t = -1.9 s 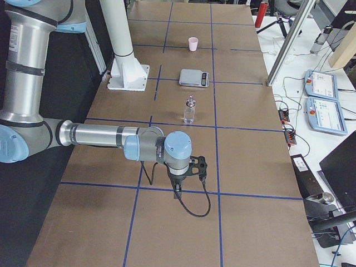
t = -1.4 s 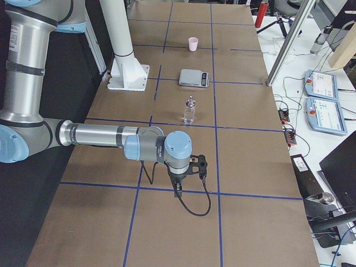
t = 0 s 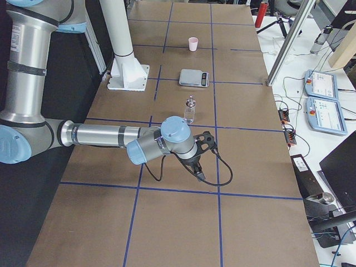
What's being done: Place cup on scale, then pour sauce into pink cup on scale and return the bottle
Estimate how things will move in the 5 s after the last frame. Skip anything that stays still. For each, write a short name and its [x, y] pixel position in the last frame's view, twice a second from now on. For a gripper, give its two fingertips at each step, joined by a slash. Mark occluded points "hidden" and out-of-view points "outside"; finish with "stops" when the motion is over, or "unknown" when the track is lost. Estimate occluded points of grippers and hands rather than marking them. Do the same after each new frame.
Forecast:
pink cup: [193, 44] [193, 44] [193, 44] [193, 44] [193, 44] [193, 44] [192, 46] [194, 53] [196, 60] [194, 65] [192, 68]
robot's left gripper: outside outside [209, 12]/[203, 15] [201, 26]/[199, 29] [195, 34]/[194, 37] [193, 37]/[193, 39] [193, 38]/[193, 38] [195, 40]/[195, 40] [196, 53]/[196, 53] [193, 62]/[193, 62] [191, 64]/[191, 64]

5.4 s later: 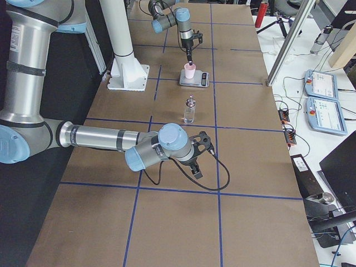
robot's left gripper: [191, 62]/[191, 65] [193, 47]/[190, 53] [208, 19]/[202, 26] outside/[213, 1] outside outside stops
robot's right gripper: [190, 155]/[199, 173] [191, 154]/[199, 172] [195, 137]/[199, 155] [192, 107]/[193, 124] [183, 86]/[182, 101] [175, 85]/[173, 98] [176, 98]/[174, 110] [181, 106]/[180, 117] [187, 107]/[185, 118] [192, 105]/[191, 116] [195, 104]/[193, 114]

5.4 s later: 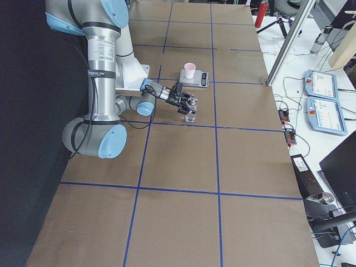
clear glass sauce bottle with metal spout: [191, 110] [192, 100] [194, 89] [195, 87] [196, 85] [199, 82] [202, 78] [202, 76] [202, 75] stops
robot's right gripper: [197, 105]/[196, 113] [197, 95]/[198, 101] [198, 81]/[200, 86] [198, 82]/[201, 86] [199, 82]/[202, 83] [201, 77]/[205, 75] [204, 74]/[207, 69] [204, 77]/[208, 71] [204, 75]/[207, 67] [202, 74]/[205, 66] [201, 75]/[204, 66]

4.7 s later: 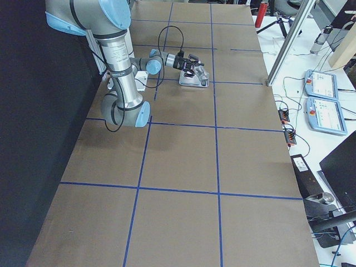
clear glass sauce bottle with metal spout: [201, 72] [201, 72] [201, 72] [201, 72] [201, 72] [200, 72] [199, 72] [196, 70] [193, 67] [191, 71] [190, 82]
robot's right gripper: [201, 75]/[204, 66] [201, 75]/[204, 66] [201, 75]/[204, 66] [201, 75]/[204, 66] [201, 75]/[204, 66] [202, 75]/[204, 66] [200, 72]/[203, 65] [198, 73]/[201, 69] [196, 65]/[198, 68] [195, 64]/[197, 69] [195, 79]/[196, 86]

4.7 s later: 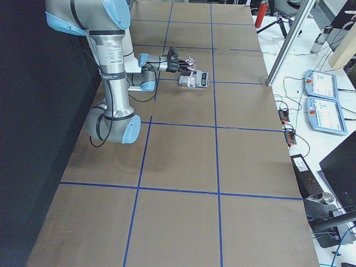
clear glass sauce bottle with metal spout: [191, 73] [190, 88] [189, 102] [189, 109] [189, 111] [190, 112] stops
robot's right gripper: [194, 68]/[197, 74] [195, 88]/[196, 96] [195, 101]/[195, 110] [195, 105]/[195, 113] [195, 107]/[195, 115] [195, 107]/[195, 115] [195, 107]/[195, 115] [195, 107]/[195, 114] stops

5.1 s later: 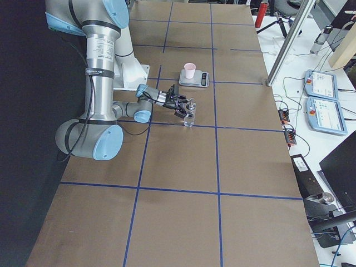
robot's right gripper: [192, 105]/[192, 116] [188, 106]/[188, 117] [183, 110]/[183, 121] [180, 119]/[181, 130] [184, 126]/[185, 136] [192, 132]/[194, 143] [194, 138]/[199, 151] [196, 150]/[202, 166] [187, 169]/[192, 187] [177, 180]/[179, 199] [178, 177]/[180, 197]

